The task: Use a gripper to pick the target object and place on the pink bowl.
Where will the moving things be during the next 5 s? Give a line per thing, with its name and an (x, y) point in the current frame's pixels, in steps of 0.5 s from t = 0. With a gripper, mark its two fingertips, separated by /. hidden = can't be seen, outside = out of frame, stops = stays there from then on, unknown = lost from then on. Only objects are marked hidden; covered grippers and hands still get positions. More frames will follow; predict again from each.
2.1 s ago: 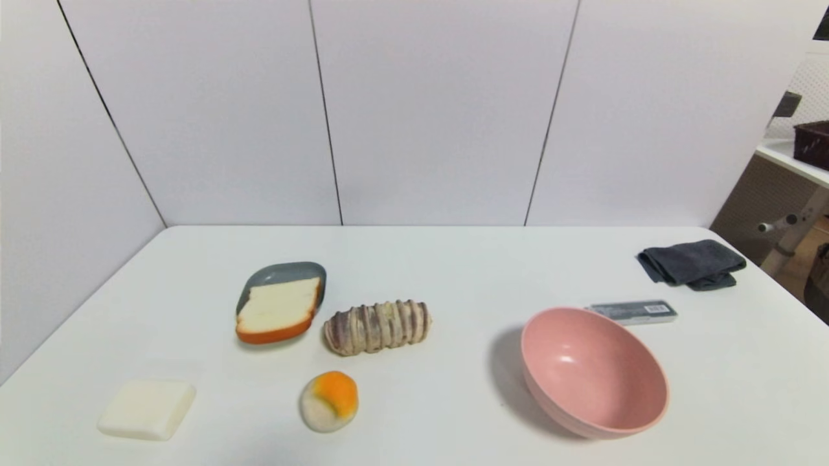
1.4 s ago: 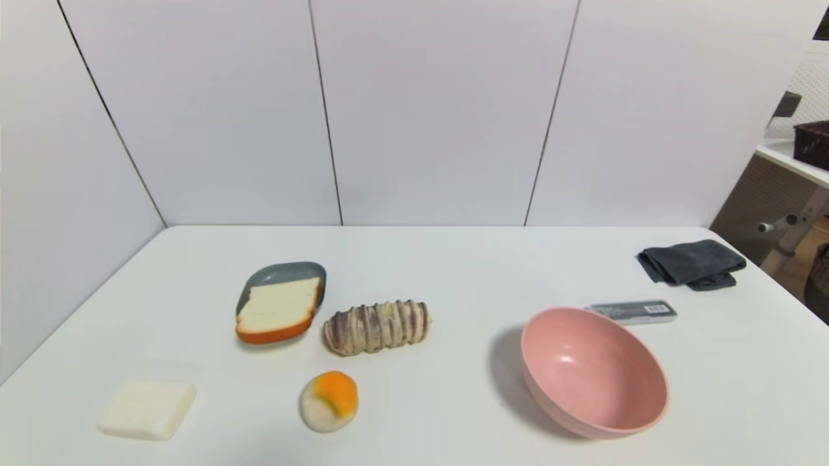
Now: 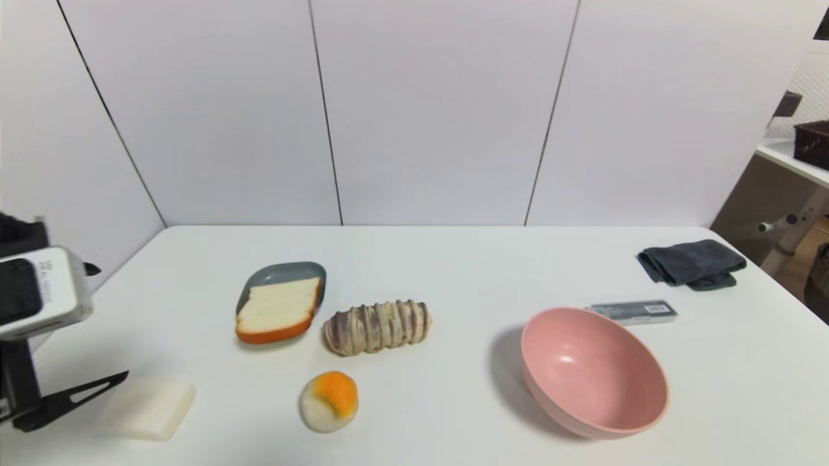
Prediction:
slice of white bread: (277, 311) (277, 311) (277, 311) (277, 311) (277, 311) (278, 307) (279, 304) (280, 299) (275, 276) (270, 241) (334, 251)
robot's left gripper: (93, 272)/(119, 372) (220, 255)/(231, 334) (242, 282)/(256, 354) (260, 291)/(271, 361) (264, 292)/(274, 362) (267, 289)/(278, 357) (269, 310)/(274, 337) (271, 313)/(272, 320) (262, 285)/(264, 292) (241, 238)/(244, 246) (309, 263)/(310, 273)

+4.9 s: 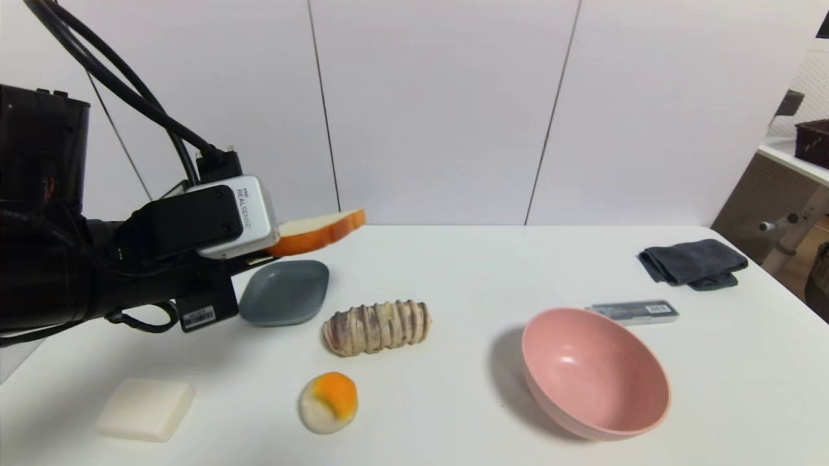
slice of white bread: (303, 233) (409, 295) hidden hidden hidden hidden (589, 386) stops
robot's left gripper: (282, 242)/(285, 251) (395, 296)/(395, 307) (514, 315)/(515, 326) (570, 339)/(571, 351) (578, 366)/(578, 377) (580, 361)/(582, 390) (584, 325)/(591, 402) (564, 315)/(580, 420) (499, 273)/(515, 375) (348, 236)/(367, 304) (237, 261)/(282, 315)

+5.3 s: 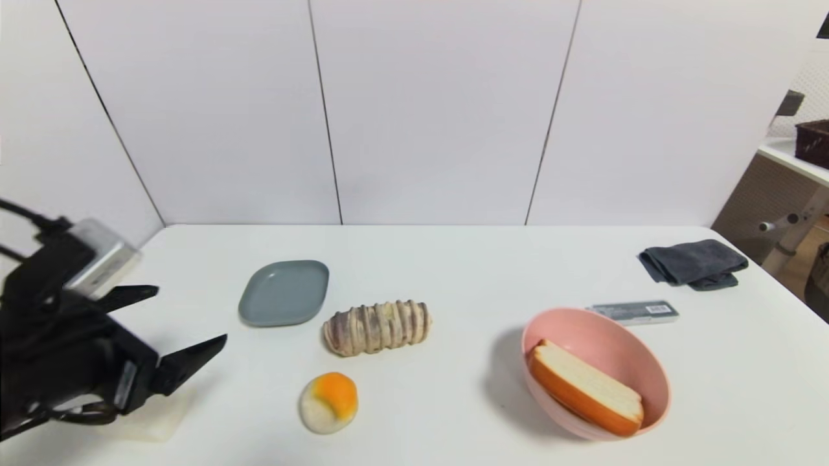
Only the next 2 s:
robot's left gripper: (148, 293)/(218, 338) outside/(86, 458) outside outside outside

